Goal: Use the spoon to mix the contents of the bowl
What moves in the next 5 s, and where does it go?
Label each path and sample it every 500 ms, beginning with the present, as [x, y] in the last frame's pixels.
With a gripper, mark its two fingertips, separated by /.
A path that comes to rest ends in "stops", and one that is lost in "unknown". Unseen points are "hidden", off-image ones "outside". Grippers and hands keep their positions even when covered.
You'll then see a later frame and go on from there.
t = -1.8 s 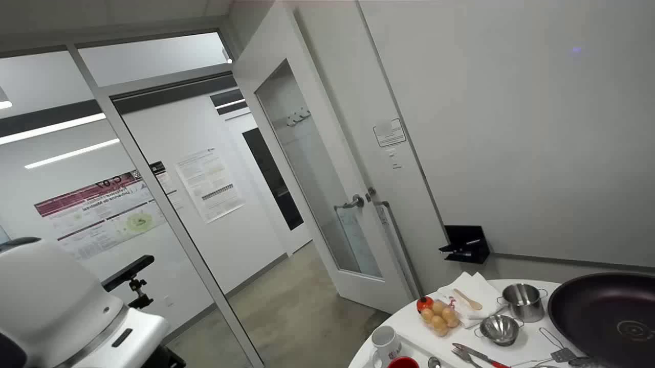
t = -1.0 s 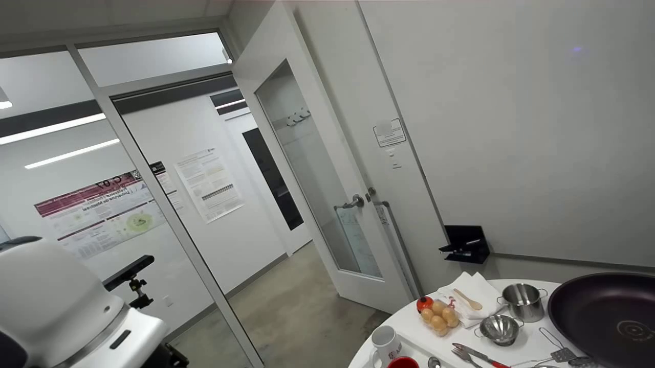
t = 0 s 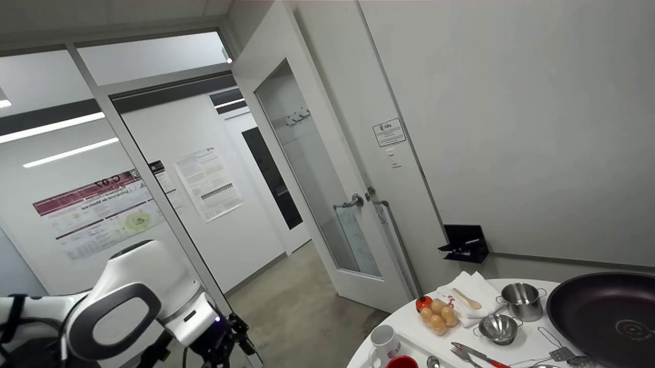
gripper: outside/[253, 356] outside/[268, 340] outside/[300, 358] outside outside outside outside outside outside outside outside

